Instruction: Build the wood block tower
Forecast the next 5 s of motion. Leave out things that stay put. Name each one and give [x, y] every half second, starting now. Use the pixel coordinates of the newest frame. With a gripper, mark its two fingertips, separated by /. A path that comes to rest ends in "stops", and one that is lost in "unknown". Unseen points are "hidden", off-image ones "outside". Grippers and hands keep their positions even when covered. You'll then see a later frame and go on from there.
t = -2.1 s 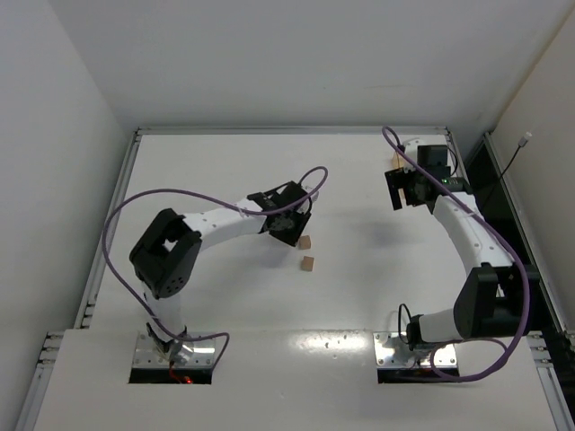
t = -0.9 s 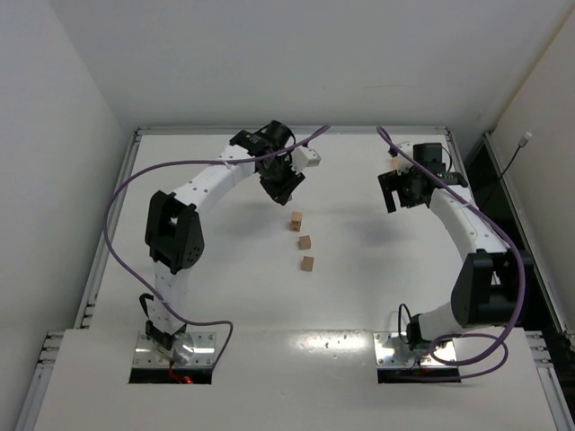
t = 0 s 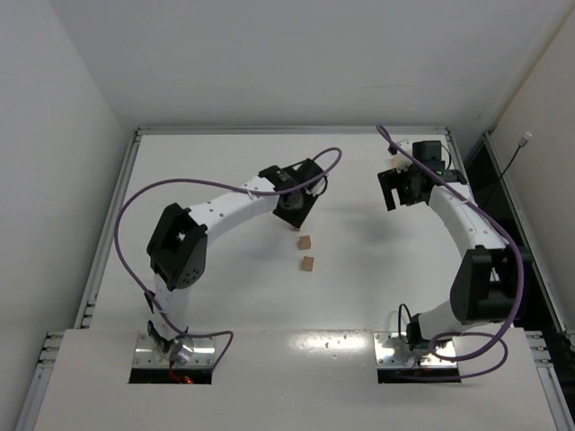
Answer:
robot's left gripper: [290, 221]/[296, 225] [295, 215]/[302, 217] [301, 215]/[308, 217] [296, 214]/[303, 215] [295, 215]/[302, 216] [294, 217]/[300, 218] [294, 218]/[300, 219] [295, 219]/[301, 220] [286, 219]/[311, 223] [284, 180]/[315, 188] [184, 163]/[215, 155]
robot's right gripper: [387, 203]/[412, 195] [387, 203]/[412, 195] [386, 205]/[411, 197] [386, 206]/[410, 198] [386, 205]/[409, 197] [385, 206]/[409, 198] [385, 207]/[409, 199] [385, 207]/[409, 199] [385, 207]/[408, 199] [375, 224]/[399, 214] [334, 238]/[338, 228]

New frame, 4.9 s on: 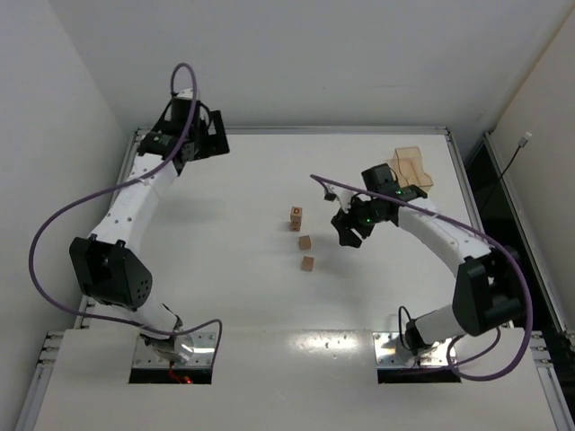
small wooden cube: [305, 242] [305, 242] [305, 242] [305, 242] [305, 242] [305, 242] hidden [301, 201] [299, 199] [298, 201] [296, 204]
robot's left gripper: [195, 152]/[227, 146] [170, 182]/[200, 170] [166, 186]/[195, 173] [166, 187]/[195, 173] [167, 186]/[196, 173] [168, 186]/[196, 173] [175, 186]/[204, 176] [180, 187]/[208, 178] [183, 187]/[211, 178] stops
robot's right gripper: [340, 242]/[346, 228] [317, 240]/[325, 235] [297, 238]/[312, 232] [296, 241]/[309, 235] [301, 243]/[306, 241] [309, 241]/[315, 239] [305, 232]/[307, 226] [299, 201]/[300, 195] [298, 199]/[299, 194] [296, 203]/[297, 197] [294, 206]/[295, 201]

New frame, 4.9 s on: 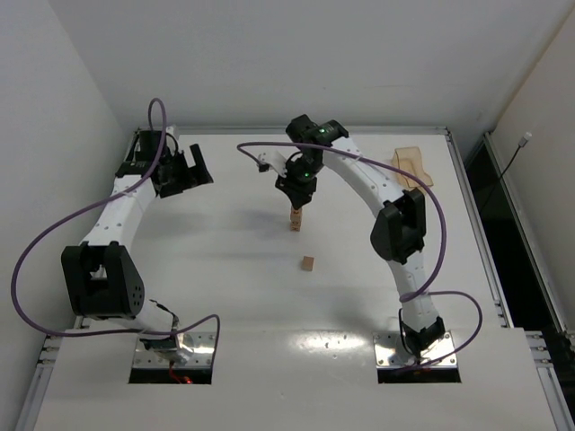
robot's left gripper: [186, 189]/[213, 180] [187, 189]/[214, 180] [188, 190]/[214, 181] [188, 190]/[214, 181] [189, 191]/[215, 181] [189, 191]/[215, 182] [189, 191]/[216, 182] [190, 192]/[216, 183] [189, 192]/[216, 183] [226, 199]/[253, 204] [287, 245]/[308, 258]
robot's right gripper: [294, 206]/[295, 201] [295, 211]/[295, 205] [295, 211]/[295, 206] [292, 207]/[293, 202] [294, 207]/[295, 202] [295, 208]/[295, 203] [295, 209]/[296, 203] [294, 212]/[296, 201] [292, 215]/[298, 189] [334, 184]/[358, 163] [419, 188]/[451, 189]

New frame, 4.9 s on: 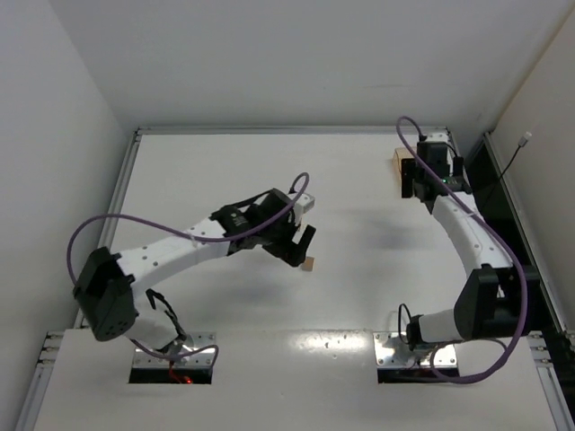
small wooden cube: [307, 263] [307, 263] [307, 263] [308, 263] [310, 264] [317, 257] [331, 234] [317, 199] [298, 191] [297, 194] [297, 197]
robot's left gripper: [282, 244]/[304, 259] [299, 252]/[307, 255] [304, 256]/[318, 263] [306, 262]/[318, 269] [311, 263]/[318, 267] [311, 262]/[317, 265] [334, 230]/[338, 236] [317, 196]/[321, 201] [297, 186]/[301, 191] [297, 191]/[301, 196] [298, 194]/[302, 198]
robot's right gripper: [414, 189]/[445, 189] [426, 192]/[458, 197] [423, 192]/[454, 197] [425, 190]/[456, 195] [422, 190]/[453, 195] [419, 191]/[449, 195] [398, 195]/[426, 195] [396, 191]/[423, 190] stops

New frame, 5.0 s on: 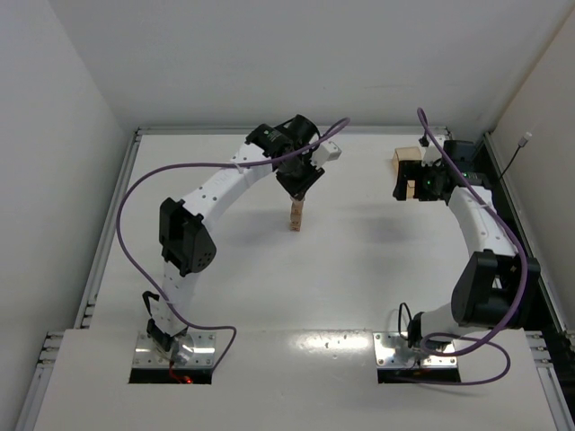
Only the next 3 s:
robot's left gripper: [298, 194]/[302, 198] [297, 194]/[301, 199] [298, 195]/[302, 199] [298, 196]/[302, 201] [297, 196]/[303, 202] [292, 181]/[313, 201] [234, 178]/[265, 189]

